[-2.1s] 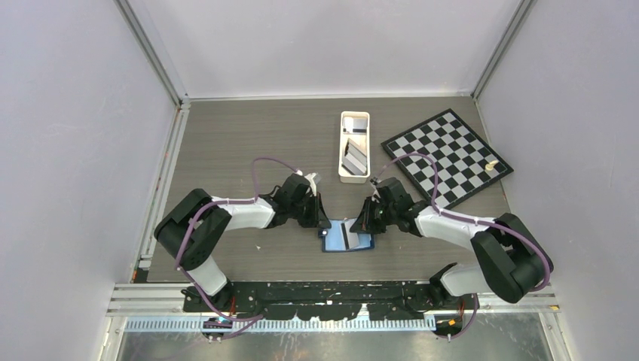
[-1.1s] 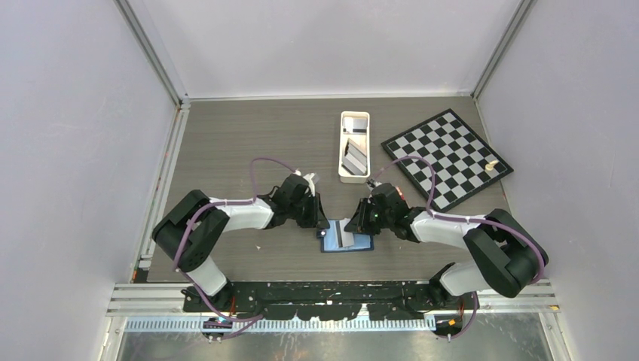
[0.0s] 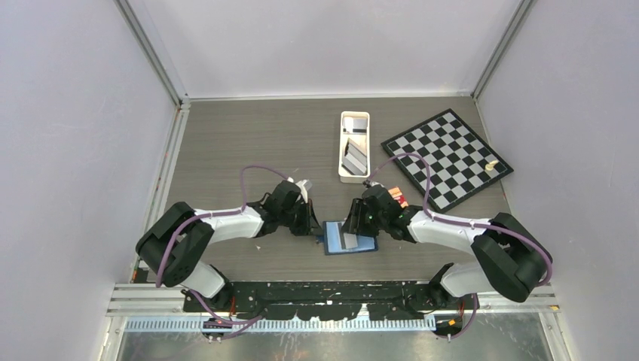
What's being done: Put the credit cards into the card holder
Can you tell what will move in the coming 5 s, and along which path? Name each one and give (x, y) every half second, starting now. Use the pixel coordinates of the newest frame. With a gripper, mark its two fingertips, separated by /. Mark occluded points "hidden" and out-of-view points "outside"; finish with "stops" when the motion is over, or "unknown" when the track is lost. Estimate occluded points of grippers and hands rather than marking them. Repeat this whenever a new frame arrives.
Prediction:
robot's right gripper: (343, 230)/(353, 232) (341, 231)/(352, 233) (334, 233)/(346, 234) (328, 231)/(350, 232) (325, 237)/(345, 235) (329, 234)/(352, 232) (353, 231)/(370, 231) (355, 233)/(369, 234) (356, 237)/(369, 237) (352, 234)/(366, 235) (348, 231)/(362, 232)

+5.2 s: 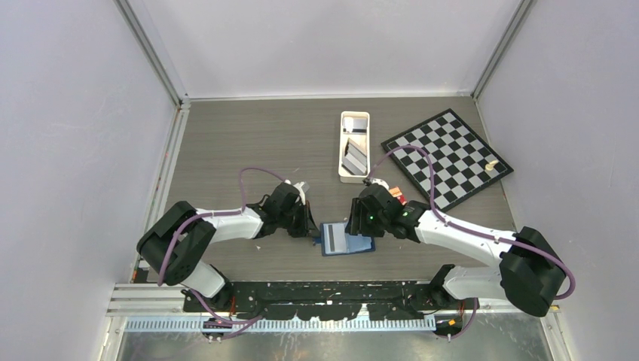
robot's right gripper: (347, 231)/(360, 231) (331, 235)/(344, 235) (327, 227)/(342, 227) (342, 177)/(365, 177) (346, 163)/(368, 155) (351, 171)/(370, 158) (356, 167)/(369, 157) (359, 163)/(363, 160) (360, 162)/(360, 162) (354, 166)/(362, 159) (353, 167)/(365, 155)

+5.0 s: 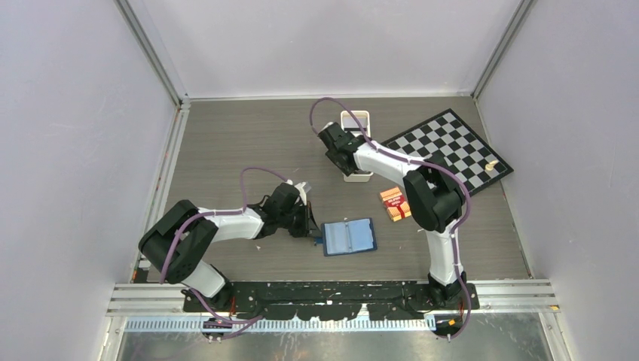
robot's right gripper: (354, 167)/(365, 156) (356, 162)/(360, 157) (358, 160)/(361, 157) (361, 157)/(361, 156) (363, 152)/(364, 150) (363, 142)/(372, 135) (363, 145)/(367, 143) (362, 147)/(365, 144) (353, 141)/(364, 133) (362, 144)/(379, 139) (360, 157)/(376, 159)

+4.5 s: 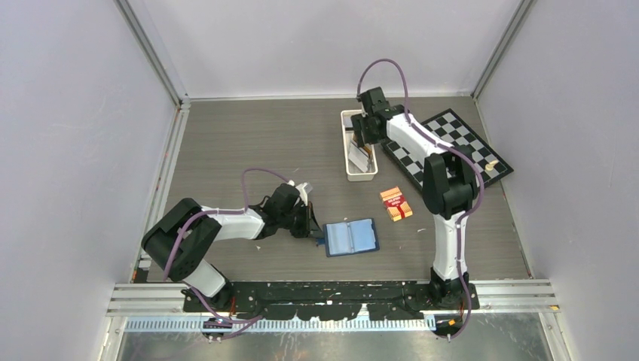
gold card with black stripe: (362, 149) hidden hidden hidden hidden hidden hidden hidden hidden hidden (347, 151)
robot's right gripper: (362, 145)/(380, 140) (359, 158)/(374, 160) (341, 170)/(359, 171) (326, 172)/(344, 171) (317, 172)/(335, 169) (317, 153)/(341, 148) (343, 146)/(365, 137) (337, 153)/(356, 145) (336, 154)/(351, 148) (343, 153)/(346, 151) (345, 154)/(349, 152)

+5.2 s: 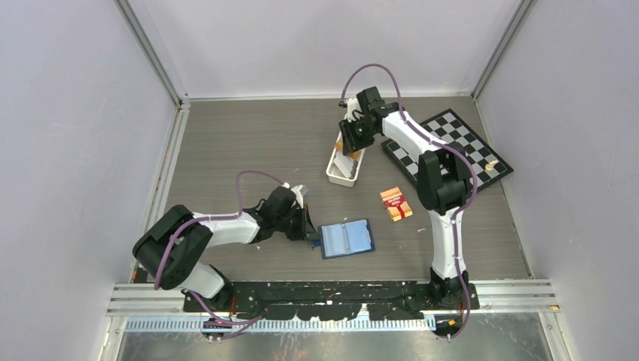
gold card with black stripe: (347, 151) (349, 151) (349, 150) (348, 150) (347, 150) (346, 150) (344, 148) (347, 146) (352, 177) (352, 225) (351, 233)
robot's right gripper: (344, 154)/(351, 151) (340, 156)/(353, 151) (336, 156)/(349, 151) (340, 156)/(345, 155) (342, 155)/(343, 155) (348, 153)/(348, 153) (347, 147)/(347, 147) (351, 135)/(351, 135) (360, 185)/(360, 185) (359, 227)/(359, 227) (358, 233)/(358, 233)

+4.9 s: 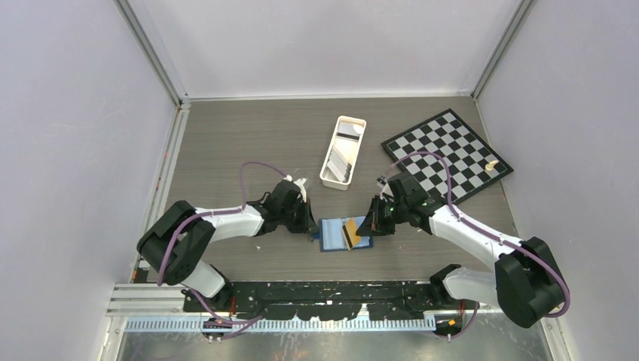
gold card with black stripe: (351, 233) (351, 234) (350, 234) (350, 233) (348, 231) (344, 232) (340, 233) stops
robot's right gripper: (358, 233)/(358, 233) (357, 234)/(357, 234) (359, 236)/(359, 236) (358, 236)/(358, 236) (356, 234)/(356, 234) (352, 235)/(352, 235) (346, 238)/(348, 238) (336, 236)/(343, 237) (335, 231)/(350, 231) (352, 228)/(369, 229) (353, 232)/(366, 232)

